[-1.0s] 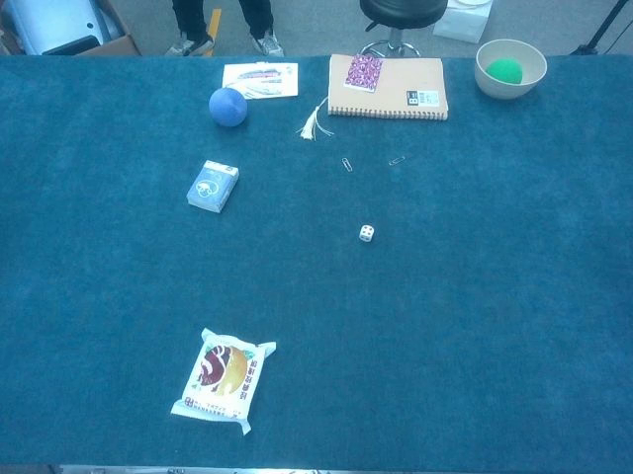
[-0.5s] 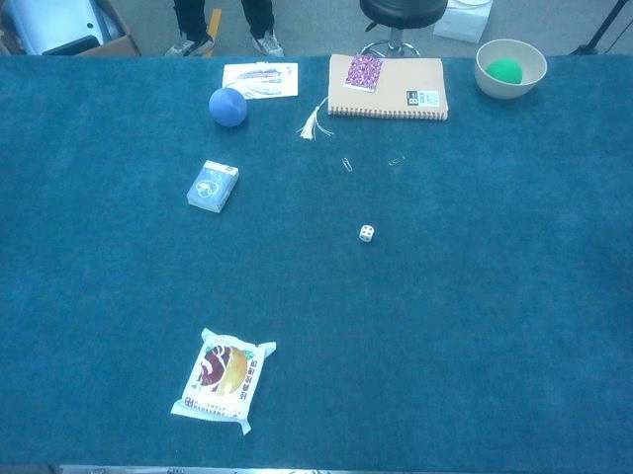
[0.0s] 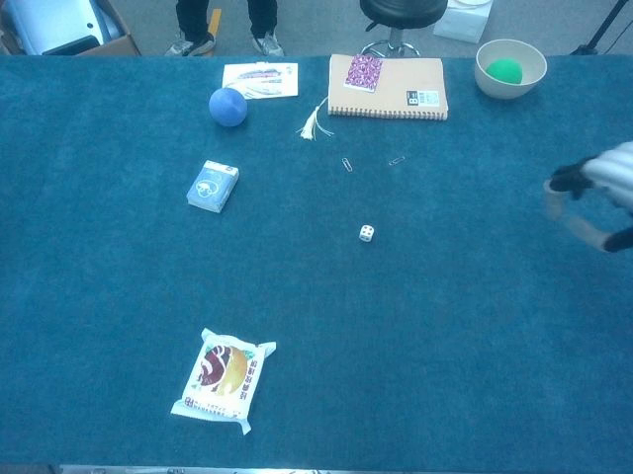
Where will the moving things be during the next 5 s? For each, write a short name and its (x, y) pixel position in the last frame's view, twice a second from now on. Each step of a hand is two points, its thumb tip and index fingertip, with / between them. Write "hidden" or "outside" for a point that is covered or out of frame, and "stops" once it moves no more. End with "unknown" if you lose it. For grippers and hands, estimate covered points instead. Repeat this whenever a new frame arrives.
small white die: (367, 233) (367, 233) (367, 233) (367, 233) (367, 233) (367, 233) (367, 233) (364, 235) (357, 239) (352, 244) (351, 243)
robot hand: (568, 219)/(554, 217) (472, 192)/(454, 217) (447, 185)/(428, 212) (427, 189)/(409, 215) (413, 193)/(394, 217) (400, 198)/(381, 223) (394, 202)/(375, 226) (391, 204)/(371, 228) (385, 209)/(363, 236) (378, 214)/(353, 243) (380, 207)/(356, 233)

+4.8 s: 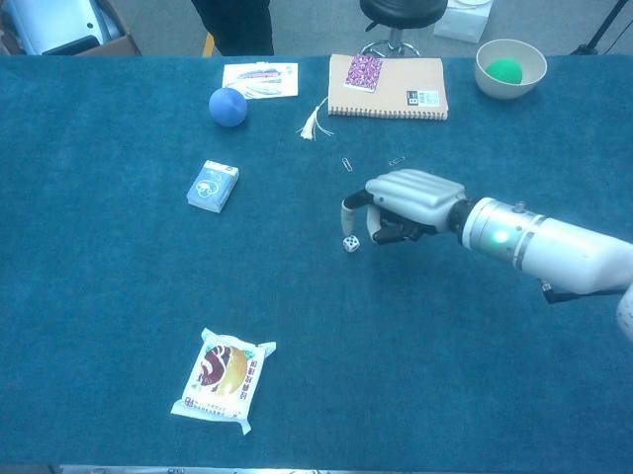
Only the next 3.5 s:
small white die: (351, 243) (351, 243) (351, 243) (349, 243) (341, 248) stops
robot hand: (373, 207)/(348, 234) (390, 206)/(368, 232) (387, 212)/(365, 237) (382, 215)/(358, 241) (375, 218)/(349, 244) (381, 214)/(352, 241) (452, 212)/(421, 232) outside

